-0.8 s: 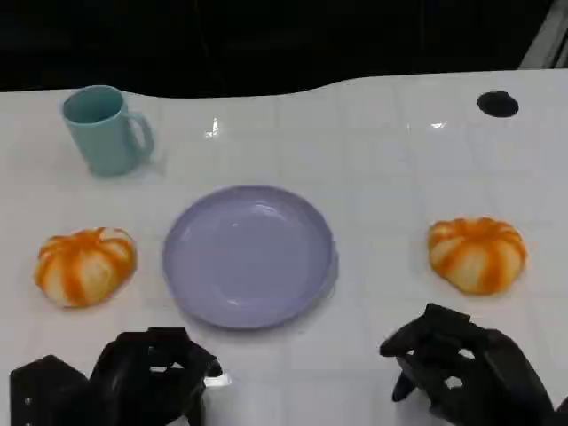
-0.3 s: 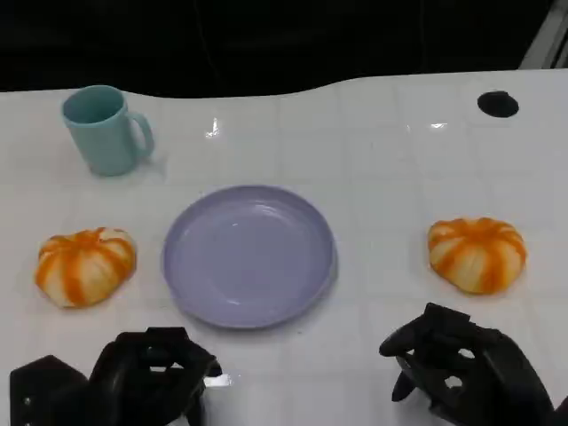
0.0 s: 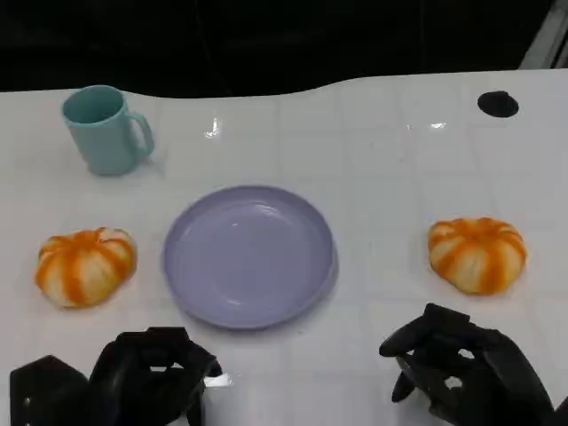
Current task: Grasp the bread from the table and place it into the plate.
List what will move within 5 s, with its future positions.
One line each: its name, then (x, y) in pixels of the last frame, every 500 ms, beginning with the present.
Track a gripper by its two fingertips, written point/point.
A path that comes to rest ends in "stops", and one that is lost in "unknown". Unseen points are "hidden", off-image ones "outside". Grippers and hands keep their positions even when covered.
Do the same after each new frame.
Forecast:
orange-striped bread roll: (477, 255) (477, 255) (477, 255) (477, 255) (477, 255) (478, 253) (478, 249) (463, 241) (445, 233) (426, 225) (349, 223)
right gripper: (394, 400)/(381, 352) (397, 392)/(382, 340) (409, 333)/(391, 281) (432, 317)/(414, 248) (455, 301)/(437, 215) (460, 297)/(443, 214) (460, 292)/(446, 217) (445, 283)/(433, 219) (426, 273)/(417, 221) (407, 263)/(400, 224) (336, 264)/(324, 226)

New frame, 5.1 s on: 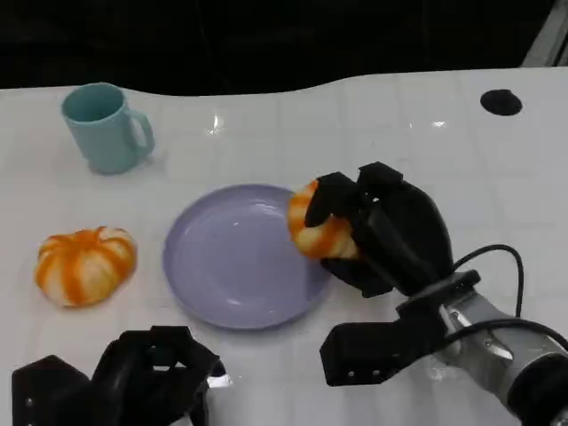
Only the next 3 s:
orange-striped bread roll: (334, 221) (276, 225) (259, 246) (260, 250) stops
right gripper: (322, 262)/(309, 225) (269, 266)/(253, 229) (257, 284)/(225, 233) (257, 293)/(224, 222) (288, 319)/(255, 247) (339, 356)/(306, 296) (390, 393)/(357, 346)

